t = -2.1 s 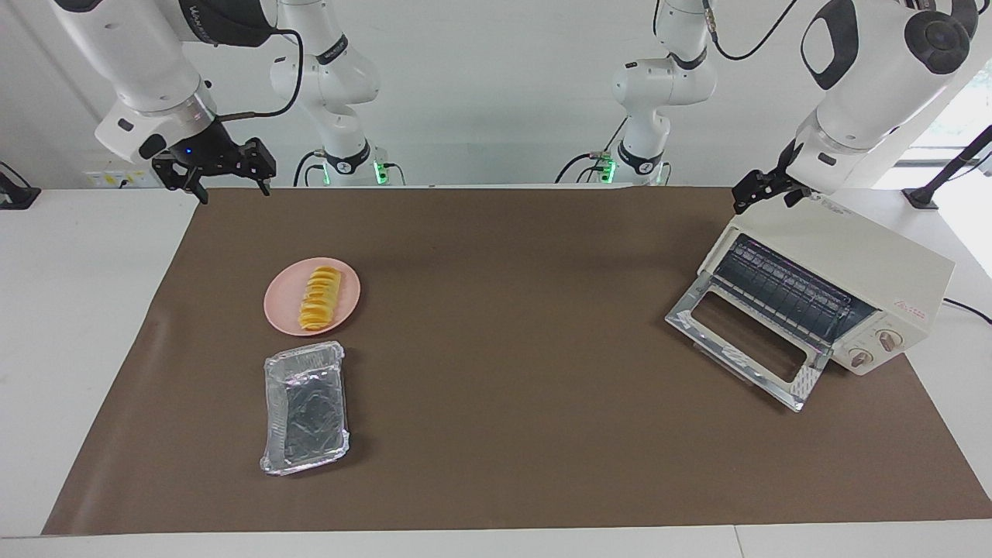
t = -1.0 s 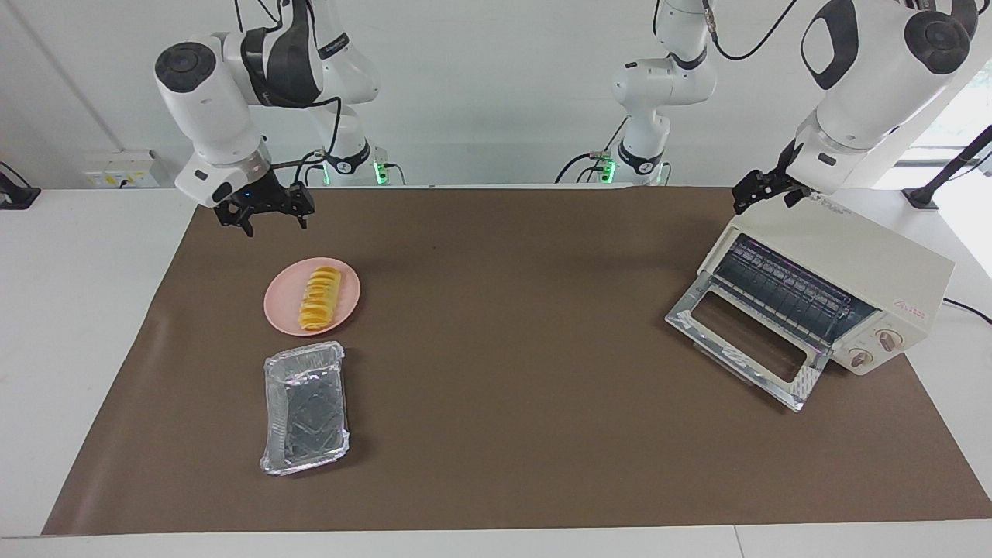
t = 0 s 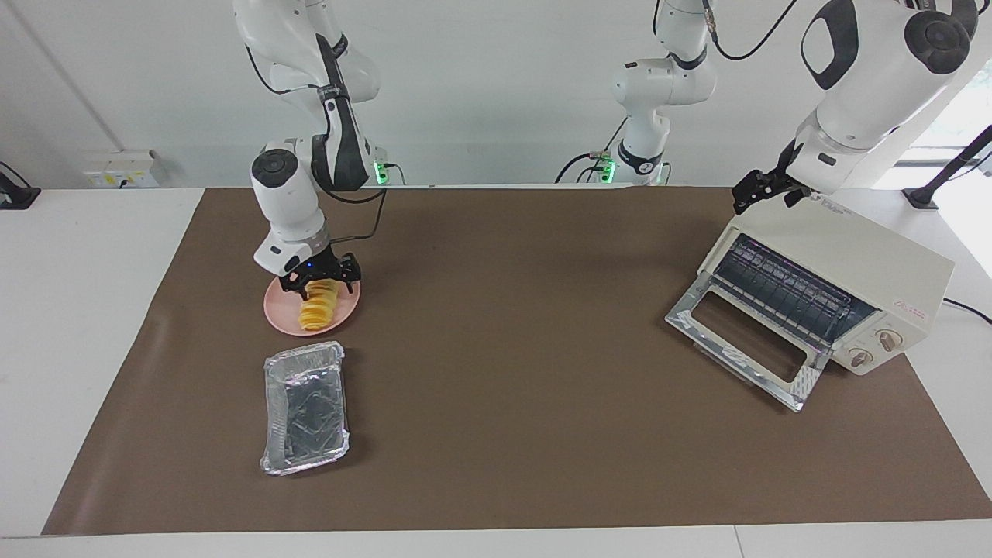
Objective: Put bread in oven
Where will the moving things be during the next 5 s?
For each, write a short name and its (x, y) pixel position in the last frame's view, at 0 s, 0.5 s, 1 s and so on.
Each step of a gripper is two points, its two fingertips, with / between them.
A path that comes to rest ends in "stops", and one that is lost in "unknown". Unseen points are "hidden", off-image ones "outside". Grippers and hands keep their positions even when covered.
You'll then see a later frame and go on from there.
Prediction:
yellow ridged bread: (321, 298) (321, 298) (321, 299) (318, 302) (301, 308) (289, 353) (303, 404) (308, 414) (317, 414) stops
robot's right gripper: (306, 298)/(348, 291) (298, 299)/(340, 293) (307, 302)/(334, 298) (317, 302)/(323, 301) (295, 298)/(299, 297) (282, 346)/(287, 345) (300, 400)/(305, 399) (301, 411)/(309, 408) (260, 402)/(305, 390) (237, 414)/(290, 397) (243, 427)/(288, 411)

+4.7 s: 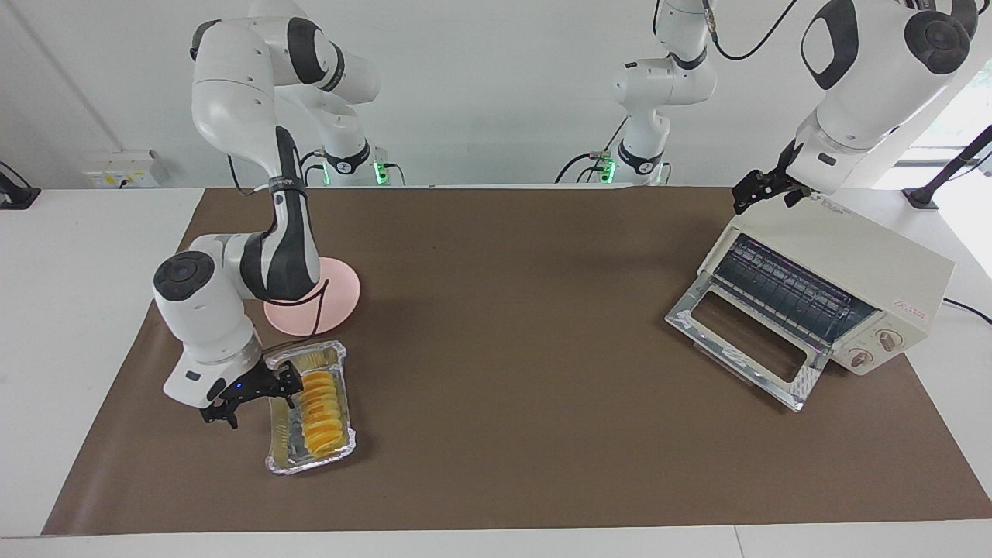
yellow ridged bread: (321, 412) (321, 412) (316, 412) (343, 382) (444, 327) (498, 322) (527, 330) stops
aluminium foil tray: (310, 408) (310, 408) (306, 406) (340, 375) (446, 320) (500, 314) (528, 322) stops
robot's left gripper: (742, 210)/(789, 202) (742, 210)/(789, 202) (742, 210)/(789, 202) (742, 210)/(789, 202) (742, 210)/(789, 202) (742, 210)/(789, 202) (742, 210)/(789, 202) (742, 210)/(789, 202) (737, 213)/(785, 206) (643, 238)/(693, 235) (510, 308)/(555, 305)
robot's right gripper: (235, 423)/(288, 406) (252, 426)/(283, 414) (270, 420)/(271, 420) (289, 390)/(290, 390) (405, 318)/(405, 318) (480, 318)/(480, 318) (493, 322)/(493, 322) (476, 313)/(501, 313) (371, 308)/(420, 305) (263, 284)/(314, 274) (217, 235)/(272, 226)

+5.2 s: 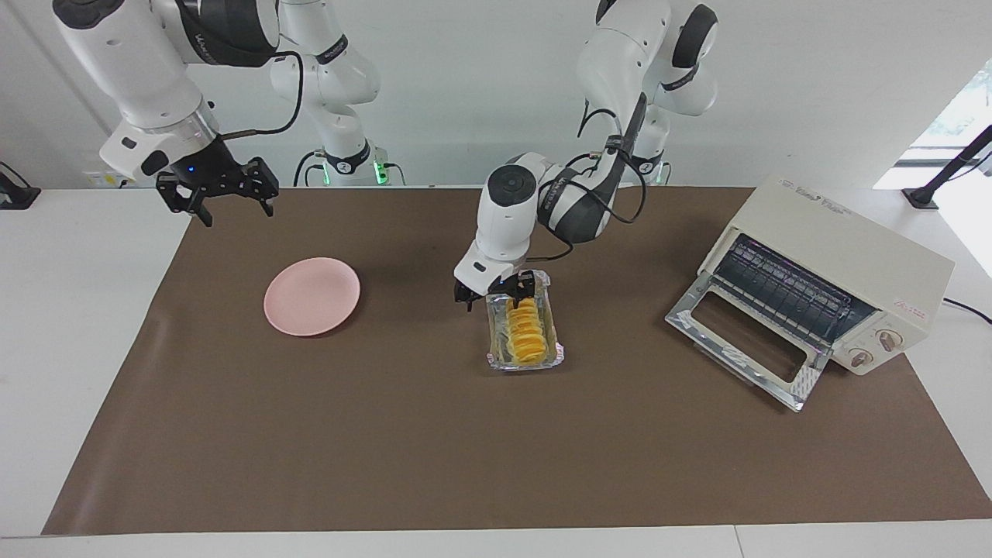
yellow ridged bread: (525, 329) (525, 329) (547, 333) (617, 342) (760, 331) (776, 307) (784, 295) stops
aluminium foil tray: (522, 321) (522, 321) (544, 327) (615, 340) (756, 331) (774, 310) (781, 299) (781, 290) stops
robot's left gripper: (475, 311)/(517, 308) (478, 315)/(499, 313) (495, 314)/(496, 314) (588, 332)/(589, 332) (731, 334)/(732, 333) (772, 322)/(772, 321) (775, 302)/(776, 301) (766, 294)/(766, 294) (764, 307)/(776, 291) (785, 294)/(823, 267) (787, 219)/(838, 209)
robot's right gripper: (211, 222)/(268, 213) (210, 208)/(266, 199) (200, 205)/(258, 197) stops

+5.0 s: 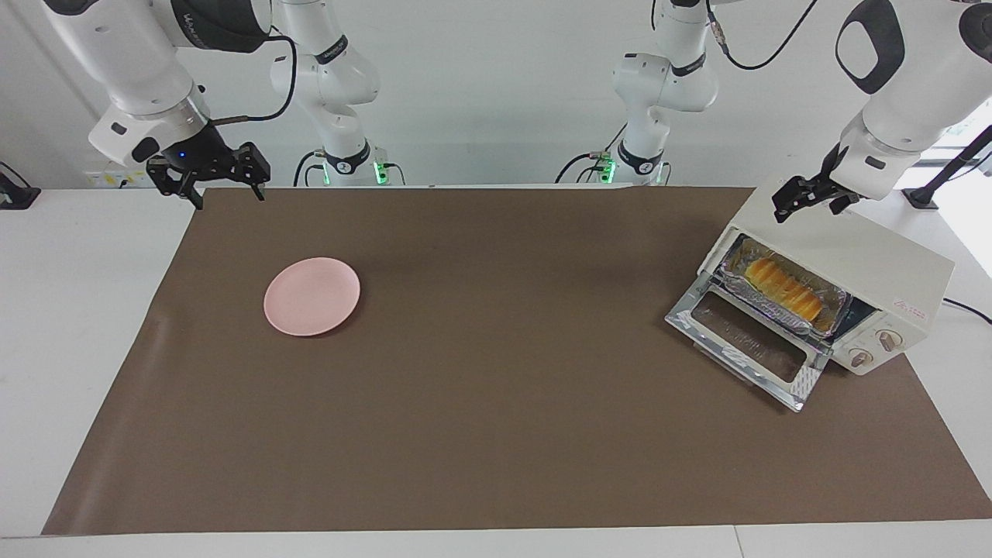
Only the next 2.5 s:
robot's left gripper: (785, 218)/(836, 209) (774, 219)/(824, 215) (773, 194)/(823, 190) (764, 197)/(814, 195) (764, 198)/(815, 195) (744, 206)/(796, 207)

